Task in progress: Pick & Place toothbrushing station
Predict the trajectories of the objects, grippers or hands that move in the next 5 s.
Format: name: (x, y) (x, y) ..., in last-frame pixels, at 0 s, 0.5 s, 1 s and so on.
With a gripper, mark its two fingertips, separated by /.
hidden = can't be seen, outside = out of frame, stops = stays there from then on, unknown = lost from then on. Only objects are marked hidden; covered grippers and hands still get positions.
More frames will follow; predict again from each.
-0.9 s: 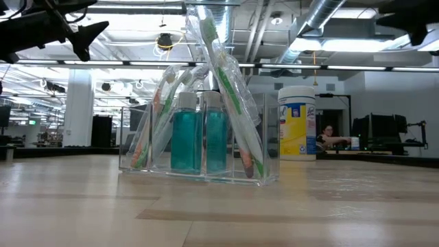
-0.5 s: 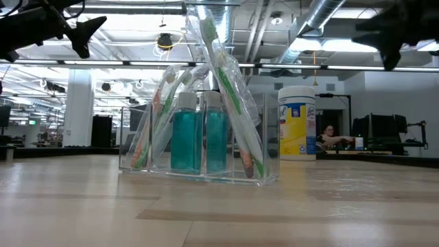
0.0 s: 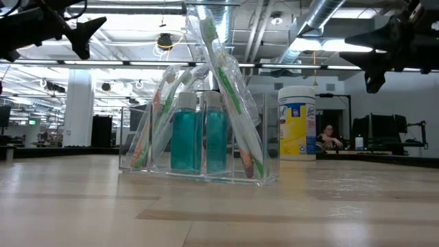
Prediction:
robot's left gripper: (108, 20)/outside (108, 22)/outside (101, 10)/outside outside outside outside outside outside (95, 28)/(65, 4) (103, 49)/(80, 30) (104, 38)/(81, 18)
robot's right gripper: (344, 44)/(339, 55) (345, 44)/(340, 54) (348, 56)/(342, 66) (369, 49)/(358, 62) stops

